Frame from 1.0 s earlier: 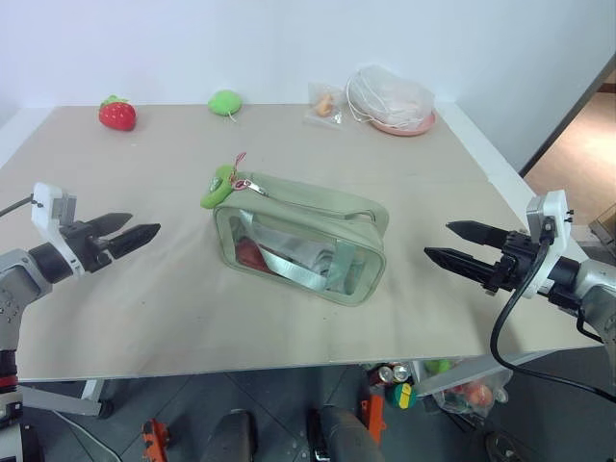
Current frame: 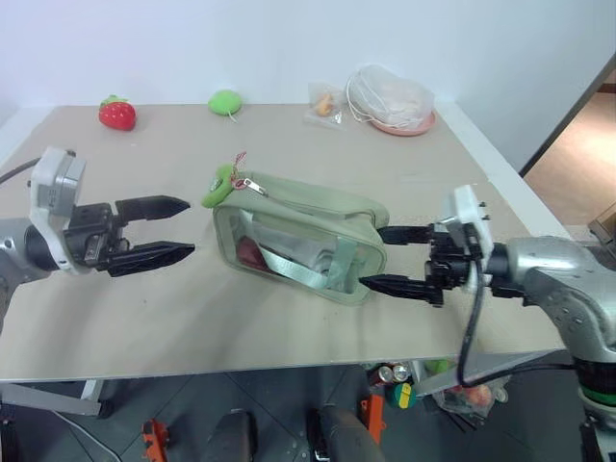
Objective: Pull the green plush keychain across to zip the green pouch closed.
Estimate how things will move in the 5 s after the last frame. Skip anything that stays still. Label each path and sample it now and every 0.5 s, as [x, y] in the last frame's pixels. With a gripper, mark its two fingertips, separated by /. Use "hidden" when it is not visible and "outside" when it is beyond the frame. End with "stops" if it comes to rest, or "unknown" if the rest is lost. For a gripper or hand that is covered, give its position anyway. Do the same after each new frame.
green zip pouch with clear window: [300, 237] [285, 237] [267, 240] [257, 242] [257, 247] stops
green plush ring keychain: [219, 187] [199, 200] [175, 216] [161, 226] [160, 230] [163, 230] [163, 230] [159, 222] [240, 202] [223, 202] [223, 202]
left gripper: [191, 205]/[195, 247] [182, 189]/[187, 224] [161, 174]/[167, 200] [150, 171]/[156, 191] [147, 189]/[154, 207] [151, 206]/[159, 220] [162, 226]/[170, 237] [155, 212]/[159, 214] [238, 193]/[242, 196] [196, 173]/[199, 177] [145, 238]/[149, 244]
right gripper: [371, 232]/[358, 279] [349, 228]/[337, 263] [332, 223]/[324, 244] [323, 223]/[317, 235] [325, 234]/[320, 246] [328, 242]/[322, 252] stops

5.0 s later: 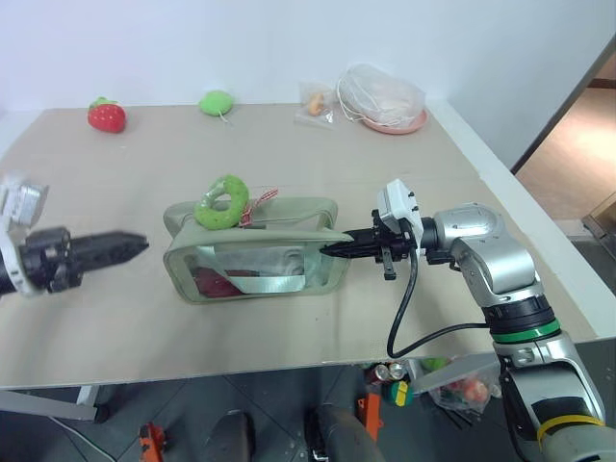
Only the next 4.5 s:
green zip pouch with clear window: [255, 249] [256, 249] [260, 249] [268, 249] [279, 249] [281, 250] [283, 250] [284, 247] [282, 246] [276, 245]
green plush ring keychain: [223, 202] [224, 201] [229, 197] [238, 198] [246, 202] [247, 203] [247, 205] [339, 178] [386, 201] [365, 264]
left gripper: [145, 238]/[149, 244] [170, 257]/[174, 266] [188, 252]/[192, 255] [196, 254]/[200, 257] [205, 259]/[209, 262] [207, 259]/[211, 262] [208, 259]/[212, 262] [209, 259]/[213, 262] [208, 255]/[212, 258] [202, 244]/[207, 248]
right gripper: [324, 241]/[319, 250] [325, 239]/[319, 250] [331, 236]/[326, 251] [340, 209]/[336, 244] [300, 155]/[290, 186] [278, 169]/[267, 191] [260, 181]/[248, 195] [351, 159]/[342, 169] [397, 183]/[389, 194] [369, 243]/[362, 256]

